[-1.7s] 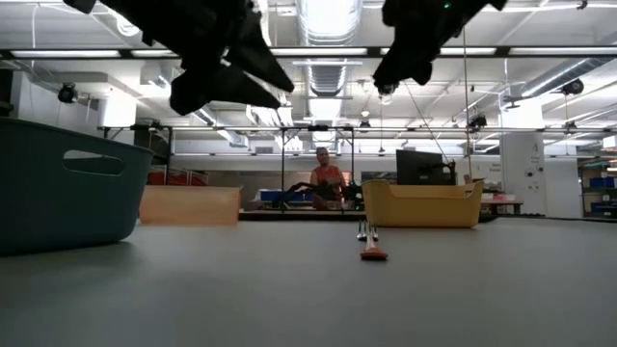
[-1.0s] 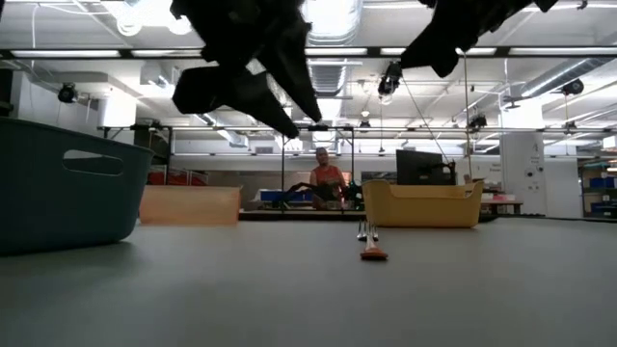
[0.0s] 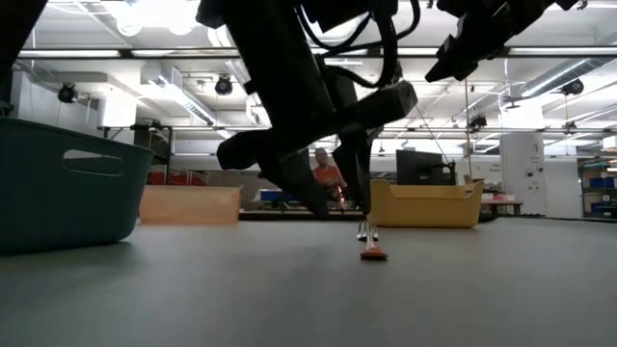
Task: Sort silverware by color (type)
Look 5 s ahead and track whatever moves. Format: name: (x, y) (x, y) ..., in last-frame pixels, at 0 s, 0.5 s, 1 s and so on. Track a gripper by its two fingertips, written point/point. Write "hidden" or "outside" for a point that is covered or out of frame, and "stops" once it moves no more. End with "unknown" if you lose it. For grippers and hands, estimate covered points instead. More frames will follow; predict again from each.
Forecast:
fork with orange-red handle: (370, 243) (370, 243) (370, 243) (369, 243) (357, 228) (315, 156) (275, 95) (244, 72) (233, 98) (224, 128) (214, 156)
robot's left gripper: (328, 213)/(363, 207) (344, 215)/(381, 207) (345, 236)/(381, 233) (344, 251)/(379, 255) (349, 255)/(362, 257) (341, 200)/(342, 200) (286, 86)/(286, 86) (255, 73)/(255, 73) (245, 101)/(245, 101) (221, 147)/(221, 147) (217, 166)/(217, 166)
robot's right gripper: (431, 76)/(428, 80) (429, 74)/(426, 77) (426, 71)/(423, 75) (425, 71)/(422, 74) (425, 71)/(422, 74) (425, 71)/(422, 75) (424, 70)/(421, 74) (416, 64)/(413, 68) (414, 69)/(411, 72) stops

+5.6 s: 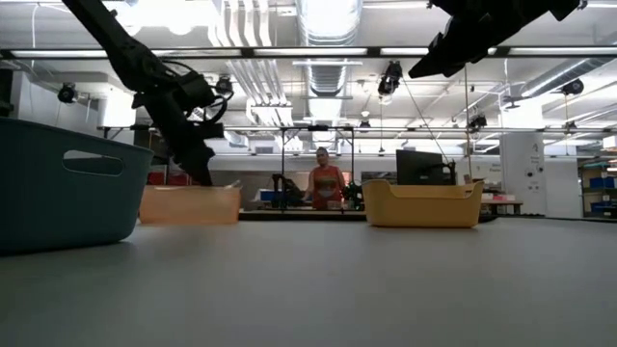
robot's left gripper: (210, 187)/(210, 187) (208, 189)/(208, 189) (202, 194)/(202, 194) (202, 194)/(202, 194) (222, 146)/(223, 146) (231, 101)/(231, 100) (199, 94)/(198, 94) (171, 82)/(171, 82) (159, 87)/(159, 87) (158, 83)/(158, 83) (162, 97)/(162, 97)
robot's right gripper: (412, 74)/(410, 76) (412, 74)/(410, 76) (412, 74)/(410, 76) (412, 74)/(410, 76) (405, 67)/(403, 69) (403, 94)/(401, 96) (406, 110)/(404, 112) (413, 111)/(411, 113) (452, 110)/(450, 113) (473, 117)/(471, 119) (470, 123)/(469, 125)

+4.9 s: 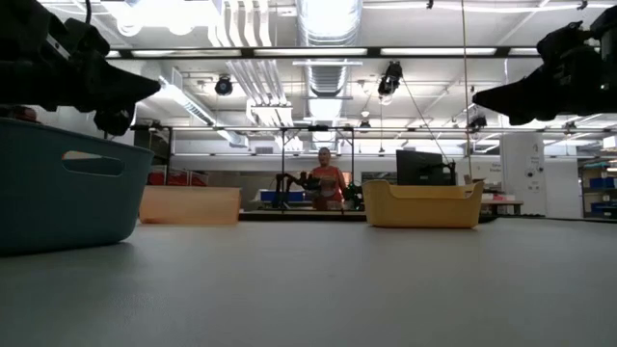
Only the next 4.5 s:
robot's left gripper: (159, 91)/(159, 91) (163, 103)/(163, 103) stops
robot's right gripper: (474, 116)/(471, 117) (469, 126)/(469, 128) stops

